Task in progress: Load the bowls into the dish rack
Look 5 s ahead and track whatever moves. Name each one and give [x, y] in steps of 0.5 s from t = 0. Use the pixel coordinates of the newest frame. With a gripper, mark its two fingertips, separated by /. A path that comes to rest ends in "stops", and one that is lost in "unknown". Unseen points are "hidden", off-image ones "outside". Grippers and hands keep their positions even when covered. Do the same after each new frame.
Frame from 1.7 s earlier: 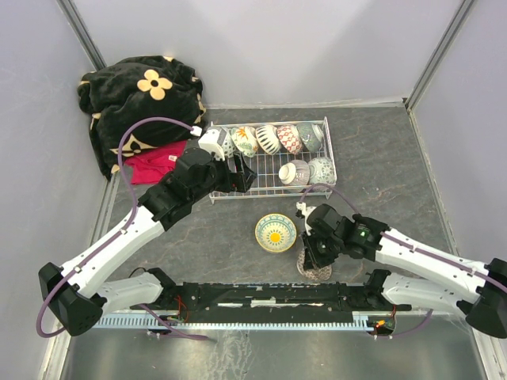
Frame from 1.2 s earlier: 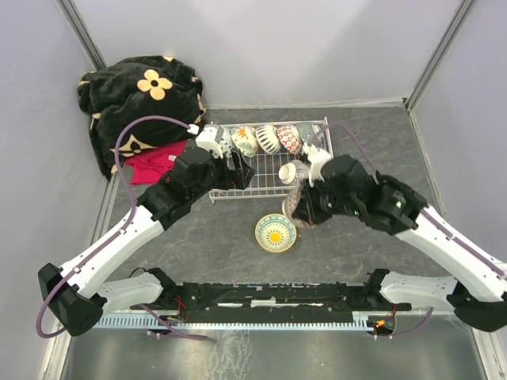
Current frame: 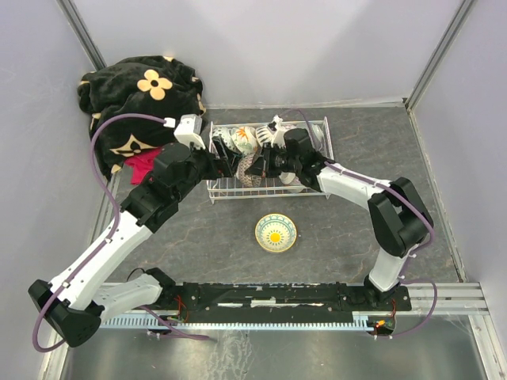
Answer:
brown patterned bowl: [250, 170] [253, 170] [257, 170] [259, 171] [265, 173] [270, 175] stops
robot's left gripper: [216, 154]/[240, 154] [222, 155]/[245, 154] [226, 156]/[249, 156] [229, 157]/[252, 157] [230, 157]/[252, 157] [230, 157]/[252, 157] [221, 158]/[245, 158] [211, 159]/[235, 159] [206, 158]/[231, 158] stops
robot's right gripper: [247, 172]/[247, 172] [252, 172]/[252, 172] [256, 174]/[256, 174] [261, 177]/[261, 177] [271, 180]/[273, 180] [285, 184]/[293, 184] [274, 229]/[283, 223] [271, 262]/[279, 252] [265, 256]/[274, 244] [262, 254]/[273, 241] [259, 253]/[263, 247]

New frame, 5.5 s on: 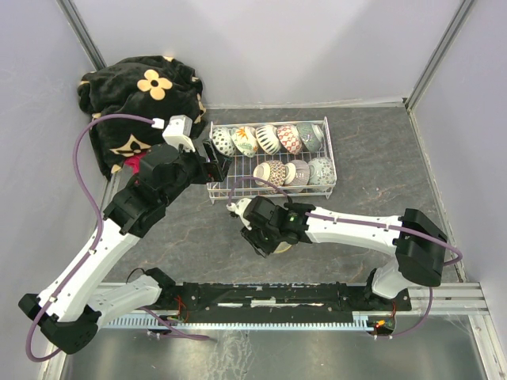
yellow and blue patterned bowl: [276, 233] [274, 233] [275, 234] [274, 235] [274, 235] [273, 235] [273, 235] [273, 235] [269, 229] [261, 216] [251, 158]
robot's right gripper: [257, 253]/[262, 246] [262, 248]/[263, 247] [258, 242]/[266, 232] [261, 253]/[264, 251] [261, 251]/[262, 250] [261, 232]/[261, 232] [259, 237]/[265, 230] [257, 250]/[262, 243] [260, 244]/[260, 244] [253, 220]/[253, 220] [246, 157]/[246, 157]

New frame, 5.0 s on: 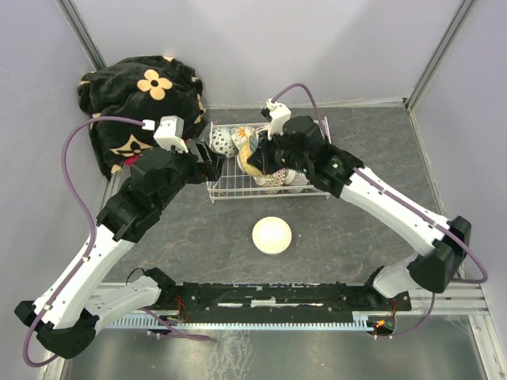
yellow and blue patterned bowl: [251, 158] [232, 161] [231, 170] [235, 172] [239, 172] [245, 172] stops
plain white bowl: [272, 235] [272, 235] [272, 235] [272, 235] [272, 235] [272, 235] [272, 235] [272, 235] hidden [269, 226] [257, 182]
robot's right gripper: [248, 161]/[248, 161] [231, 158]/[231, 158] [231, 169]/[231, 169] [237, 171]/[237, 171] [246, 173]/[246, 173] [255, 178]/[255, 178] [267, 184]/[272, 184] [258, 245]/[264, 240] [261, 252]/[262, 251] [262, 240]/[262, 240] [249, 177]/[249, 177]

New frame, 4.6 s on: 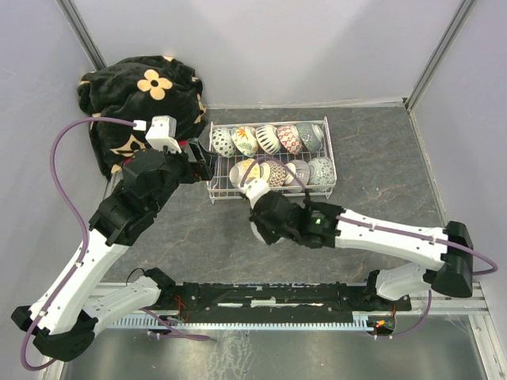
plain white bowl: [269, 226] [244, 172] [225, 161] [223, 164] [223, 170] [223, 175] hidden [223, 175] [223, 175] [223, 170] [221, 160]
robot's left gripper: [188, 154]/[215, 153] [186, 154]/[213, 153] [180, 153]/[208, 152] [181, 154]/[208, 153] [183, 175]/[206, 172] [170, 165]/[193, 161] [156, 167]/[180, 161] [153, 164]/[176, 159] [152, 164]/[176, 159] [152, 163]/[176, 157] [155, 161]/[178, 155]
robot's right gripper: [259, 228]/[259, 228] [236, 159]/[236, 159] [209, 151]/[209, 151] [212, 150]/[212, 150] [214, 155]/[214, 155] [210, 157]/[220, 151] [213, 200]/[221, 190] [214, 203]/[220, 195] [213, 196]/[217, 191] [211, 186]/[211, 186] [216, 156]/[216, 156]

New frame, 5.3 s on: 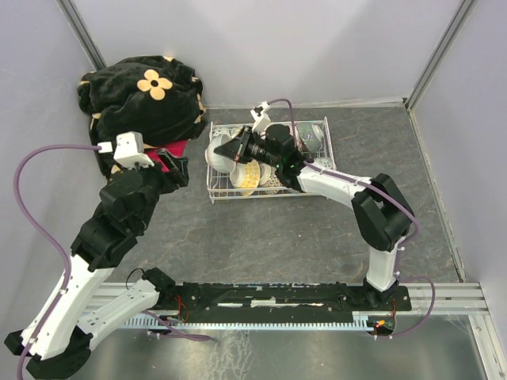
plain white bowl: [220, 154] [221, 164] [222, 169] [228, 171] [229, 172] [227, 172] stops
robot's left gripper: [163, 162]/[187, 157] [177, 165]/[200, 161] [185, 163]/[208, 159] [197, 166]/[219, 162] [201, 167]/[221, 162] [201, 167]/[220, 162] [200, 168]/[219, 162] [196, 166]/[215, 160] [182, 155]/[201, 147] stops
robot's right gripper: [215, 151]/[215, 151] [223, 155]/[223, 155] [225, 164]/[225, 164] [229, 168]/[229, 168] [230, 171]/[230, 171] [219, 173]/[219, 173] [223, 186]/[227, 187] [216, 184]/[225, 182] [216, 182]/[226, 180] [219, 179]/[219, 179] [220, 177]/[220, 177]

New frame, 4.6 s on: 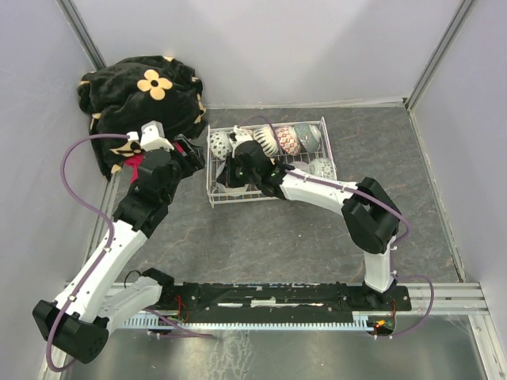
yellow and blue patterned bowl: hidden hidden [238, 175] [238, 175] [238, 175] [236, 175] [229, 176] [224, 177] stops
plain white bowl: [231, 177] [224, 175] [223, 176] [223, 176] [223, 174] [223, 173] [214, 186] [234, 211] [283, 234] stops
robot's right gripper: [219, 179]/[219, 179] [218, 177]/[218, 177] [218, 177]/[218, 177] [220, 176]/[220, 176] [222, 176]/[222, 176] [221, 175]/[221, 175] [202, 185]/[202, 185] [233, 225]/[233, 225] [270, 251]/[270, 251] [255, 240]/[266, 228] [223, 168]/[233, 160]

